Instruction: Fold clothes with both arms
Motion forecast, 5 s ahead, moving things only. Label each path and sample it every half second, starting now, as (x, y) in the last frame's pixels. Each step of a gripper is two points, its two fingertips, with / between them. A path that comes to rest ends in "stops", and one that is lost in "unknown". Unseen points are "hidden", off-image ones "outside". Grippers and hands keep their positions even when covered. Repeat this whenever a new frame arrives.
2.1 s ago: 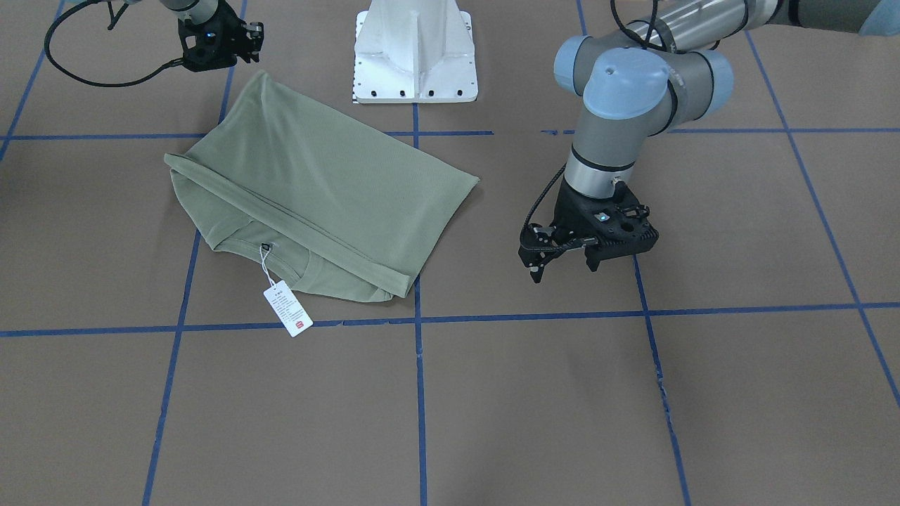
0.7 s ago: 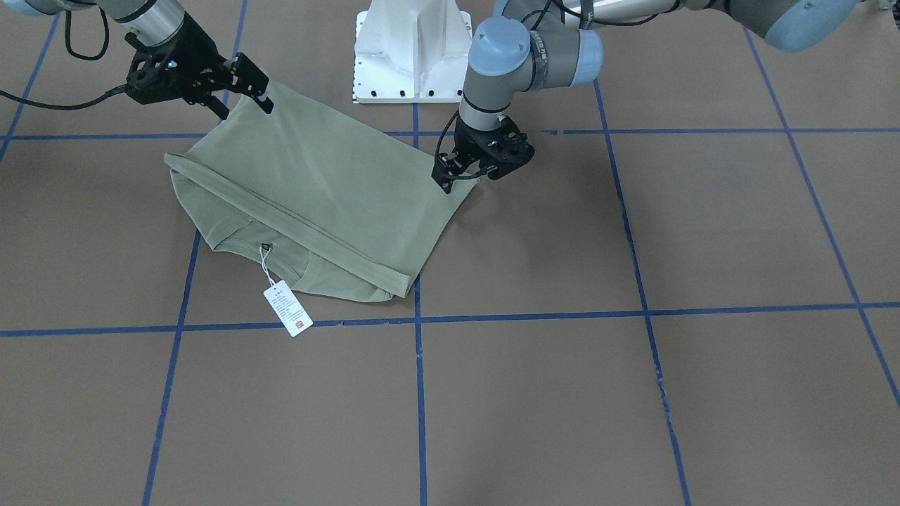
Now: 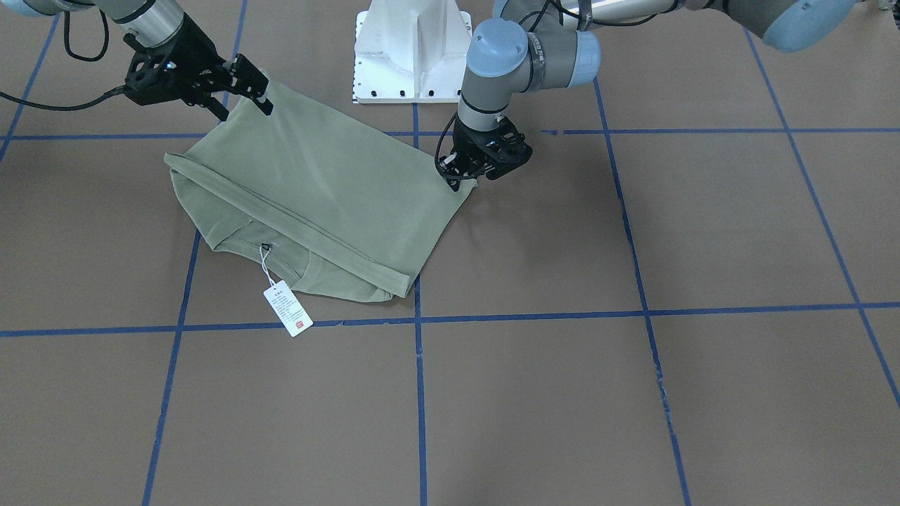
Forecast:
olive green T-shirt: (315, 197) (336, 211) (356, 225) (375, 258) (395, 294) (399, 300) stops
robot's left gripper: (471, 178)/(452, 188) (463, 187)/(462, 188) (503, 235)/(501, 236) (530, 326)/(529, 326) (510, 401)/(508, 402) (494, 422)/(484, 425) (543, 415)/(490, 427) (581, 346)/(527, 354) (559, 243)/(505, 243) (558, 224)/(505, 224) (553, 223)/(500, 223)
robot's right gripper: (270, 113)/(229, 119) (268, 114)/(227, 120) (263, 119)/(222, 125) (265, 126)/(224, 131) (270, 133)/(229, 138) (269, 135)/(228, 140) (276, 161)/(234, 164) (317, 192)/(268, 195) (350, 204)/(300, 208) (358, 187)/(312, 195) (353, 181)/(308, 188)

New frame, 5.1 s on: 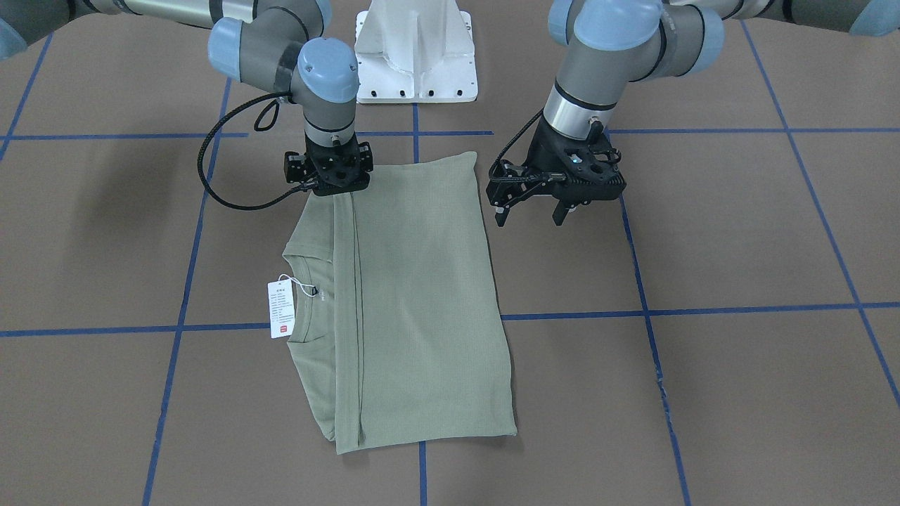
robot's right gripper: (352, 181)/(307, 188) (346, 182)/(301, 189) (326, 183)/(279, 190) (307, 185)/(260, 191) (323, 197)/(274, 205) (341, 239)/(291, 249) (340, 256)/(291, 266) (319, 263)/(270, 274) (299, 267)/(247, 279) (337, 305)/(284, 319) (351, 345)/(297, 359)

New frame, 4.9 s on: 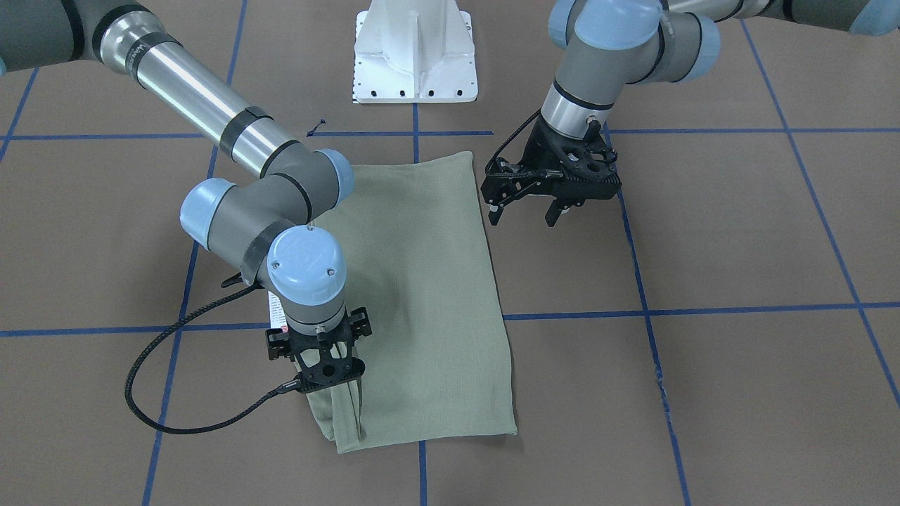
robot's left gripper: (546, 224)/(494, 222) (548, 224)/(496, 222) (546, 223)/(493, 221) (543, 223)/(490, 219) (543, 222)/(490, 219) (538, 209)/(486, 206) (488, 159)/(447, 167) (473, 133)/(440, 151) (475, 147)/(444, 167) (477, 157)/(448, 177) (474, 162)/(452, 178)
robot's right gripper: (348, 342)/(295, 356) (353, 351)/(300, 365) (337, 360)/(283, 375) (298, 375)/(242, 392) (311, 377)/(253, 396) (338, 348)/(280, 365) (330, 243)/(275, 253) (302, 197)/(250, 203) stops

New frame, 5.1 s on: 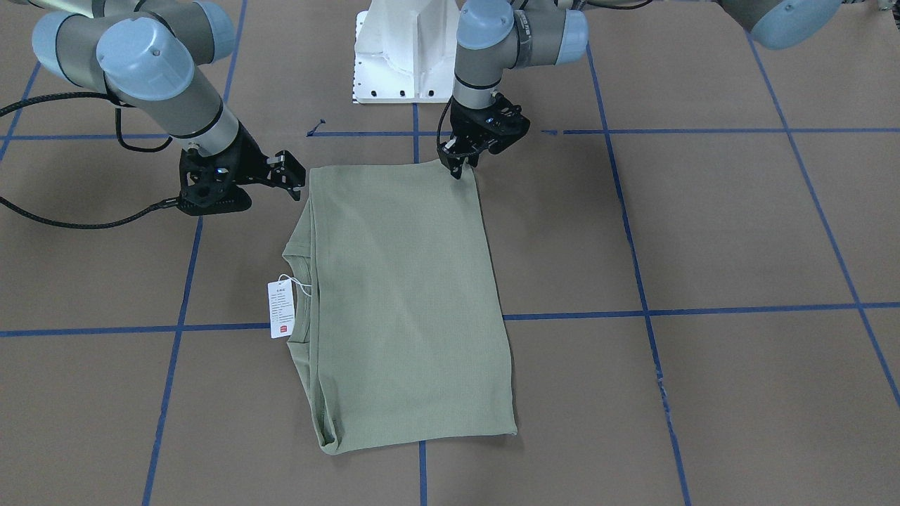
olive green T-shirt: (402, 304) (402, 304) (402, 304) (402, 303) (402, 302) (402, 300) (402, 299) (402, 297) (402, 296) (402, 293) (402, 279)
robot's left gripper: (473, 163)/(453, 177) (464, 167)/(457, 172) (465, 166)/(457, 171) (457, 163)/(457, 163) (452, 154)/(451, 154) (449, 151)/(448, 151) (448, 150)/(447, 150) (448, 149)/(447, 150) (448, 149)/(447, 149) (447, 147)/(447, 147) (451, 131)/(450, 131)
robot's right gripper: (297, 196)/(245, 202) (296, 197)/(244, 202) (296, 197)/(244, 202) (309, 193)/(259, 194) (346, 173)/(305, 159) (348, 179)/(311, 161) (344, 185)/(307, 166) (340, 188)/(304, 169) (336, 185)/(315, 174) (338, 179)/(331, 176) (347, 157)/(343, 156)

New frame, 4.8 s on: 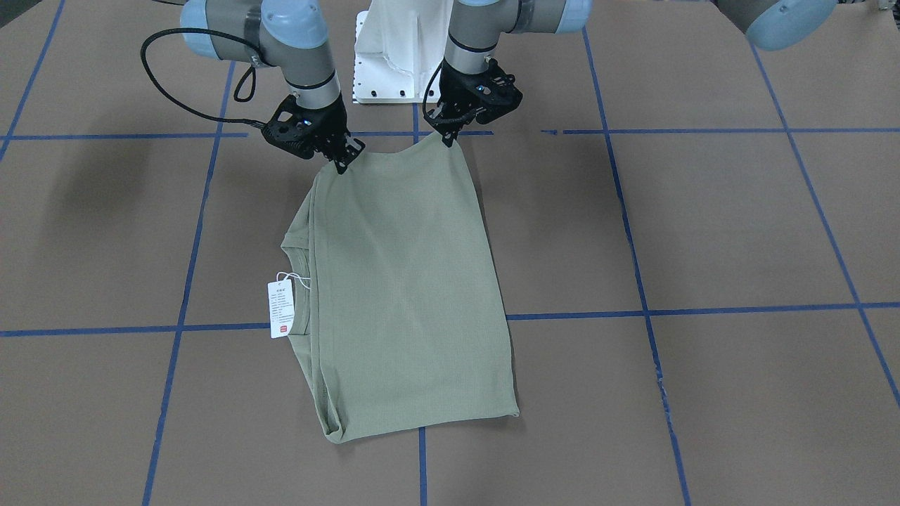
olive green T-shirt: (402, 291) (403, 264) (403, 236) (405, 224) (410, 254) (411, 264) (411, 271) stops
robot's left gripper: (448, 143)/(447, 144) (452, 96)/(451, 96) (452, 70)/(451, 70) (464, 117)/(463, 117) (460, 185)/(460, 185) (478, 253)/(477, 253) (535, 326)/(517, 333) (584, 320)/(535, 334) (707, 297)/(652, 299) outside/(839, 253) outside
robot's right gripper: (343, 171)/(339, 169) (351, 123)/(348, 122) (353, 91)/(349, 90) (346, 146)/(342, 145) (350, 223)/(346, 222) (357, 279)/(353, 278) (357, 320)/(338, 312) (312, 356)/(265, 335) (154, 379)/(97, 365) outside outside

